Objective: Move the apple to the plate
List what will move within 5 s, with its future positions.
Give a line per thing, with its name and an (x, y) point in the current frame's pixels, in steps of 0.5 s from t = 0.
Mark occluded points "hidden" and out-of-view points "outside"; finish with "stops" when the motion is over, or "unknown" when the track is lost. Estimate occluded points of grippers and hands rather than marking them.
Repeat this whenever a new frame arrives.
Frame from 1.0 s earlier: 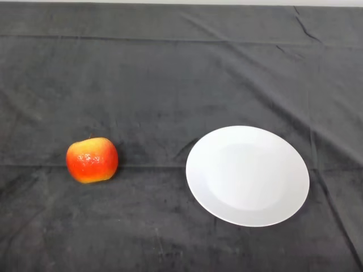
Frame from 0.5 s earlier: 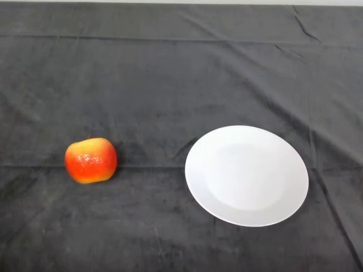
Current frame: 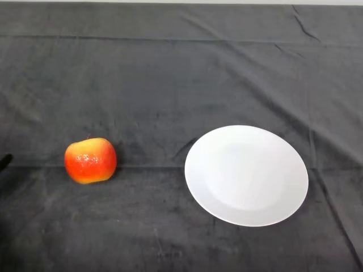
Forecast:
red-yellow apple: (90, 161) (90, 161) (94, 160) (100, 160) (100, 160) (111, 163) (116, 162) (144, 155) (183, 150) (210, 170) (226, 175)
robot's left hand: outside (2, 145) (39, 149) (73, 157) (93, 159) (122, 164) (129, 169) (157, 164) (194, 164) (219, 185) (230, 168)

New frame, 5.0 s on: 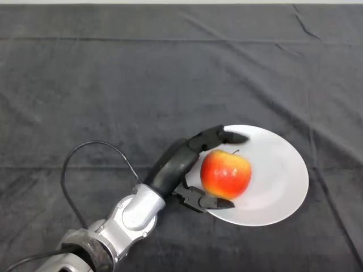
red-yellow apple: (226, 175) (251, 154) (278, 172) (236, 162) (251, 164) (286, 165) (252, 160) (239, 190) (245, 164) (272, 154) (258, 165)
robot's left hand: (230, 168) (214, 156) (157, 127) (99, 117) (33, 121) outside outside outside outside outside outside

